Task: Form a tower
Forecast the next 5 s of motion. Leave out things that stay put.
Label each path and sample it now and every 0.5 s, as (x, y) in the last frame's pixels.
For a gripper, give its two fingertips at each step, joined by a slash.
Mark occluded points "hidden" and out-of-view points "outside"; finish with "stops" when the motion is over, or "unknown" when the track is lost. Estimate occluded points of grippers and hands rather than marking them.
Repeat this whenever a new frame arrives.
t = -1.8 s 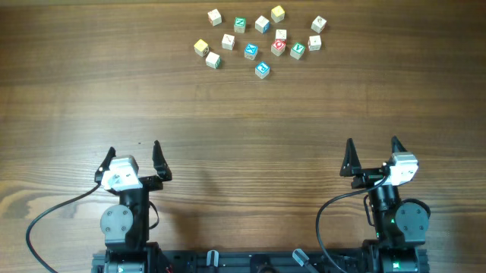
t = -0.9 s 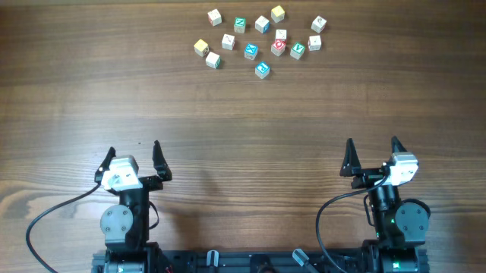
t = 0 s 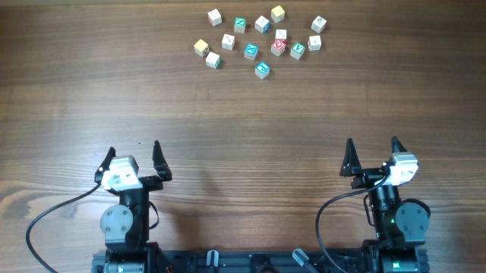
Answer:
robot's left gripper: (114, 148)/(156, 142) (120, 143)/(162, 141) (119, 111)/(165, 115) (128, 46)/(174, 48) outside (198, 6)/(232, 13) (223, 30)/(249, 40) (217, 28)/(241, 35) (225, 38)/(231, 40) (207, 3)/(216, 6) (227, 82)/(236, 82)

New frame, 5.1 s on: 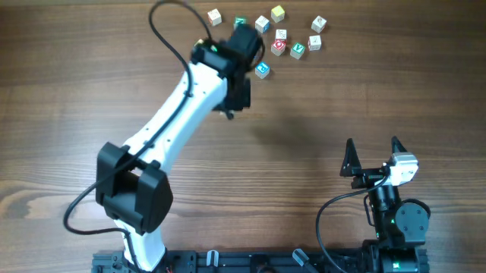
robot's left gripper: (223, 103)/(231, 103) (210, 132)/(217, 133) (195, 129)/(202, 130) (189, 127)/(196, 127) (185, 130)/(199, 131) (185, 130)/(199, 130) (184, 131)/(198, 132) (182, 132)/(199, 132) (166, 112)/(192, 112) (118, 126)/(166, 122) (117, 149)/(164, 146)

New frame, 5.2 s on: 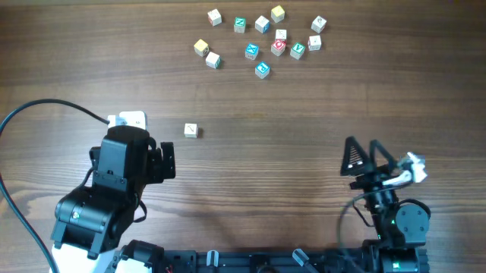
red O block: (278, 48) (278, 48) (278, 48) hidden hidden hidden hidden (218, 99) (220, 112) stops
robot's right gripper: (350, 138)/(371, 141) (338, 88)/(367, 90) (289, 24)/(322, 31) (254, 41)/(284, 43) (260, 40)/(287, 44) (270, 42)/(282, 44) (260, 41)/(272, 43) (208, 93)/(221, 94) (216, 104)/(228, 108) (214, 100)/(245, 111) (234, 36)/(272, 38)

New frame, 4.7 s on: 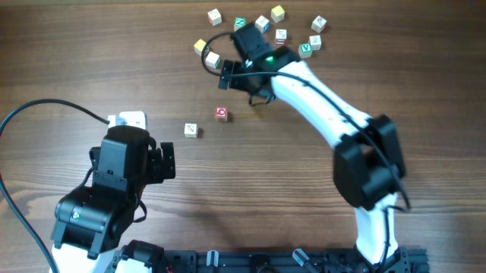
white block with red side: (281, 36) (281, 36) hidden hidden (259, 53) hidden hidden hidden hidden hidden hidden
robot's left gripper: (117, 149)/(164, 147) (117, 149)/(164, 147) (117, 149)/(164, 147) (117, 149)/(164, 147) (118, 144)/(165, 141) (45, 164)/(81, 130) (51, 161)/(83, 127) stops
robot's right gripper: (224, 80)/(258, 87) (255, 3)/(293, 8) (261, 25)/(290, 30) (275, 37)/(283, 38) (251, 49)/(260, 49) (193, 94)/(204, 95) (186, 118)/(196, 119) (186, 122)/(195, 123) stops

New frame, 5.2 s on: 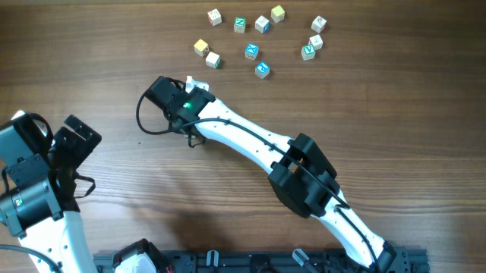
robot's right gripper: (187, 124)/(196, 125) (185, 125)/(195, 126) (179, 128)/(189, 129) (182, 124)/(192, 125) (182, 124)/(192, 126) (182, 127)/(192, 129) (170, 125)/(205, 130) (200, 90)/(235, 97) (213, 111)/(229, 113) (212, 113)/(221, 115) (174, 118)/(184, 118)

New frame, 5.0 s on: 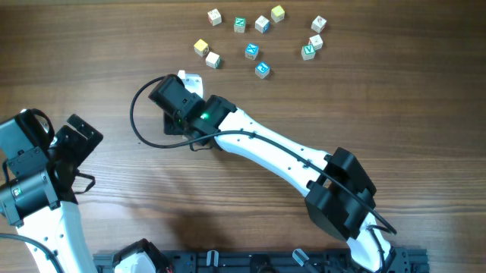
robot's left gripper: (56, 161)/(87, 127) (56, 161)/(87, 127) (56, 161)/(87, 127) (56, 161)/(87, 127) (70, 133)/(99, 104) (116, 41)/(153, 26) (224, 9)/(259, 11) (243, 39)/(269, 50) (241, 44)/(262, 52) (248, 48)/(255, 50) (221, 30)/(230, 33)
robot's right gripper: (174, 118)/(184, 118) (182, 122)/(191, 122) (179, 122)/(194, 123) (173, 101)/(210, 104) (251, 53)/(289, 63) (307, 56)/(344, 72) (341, 56)/(377, 74) stops

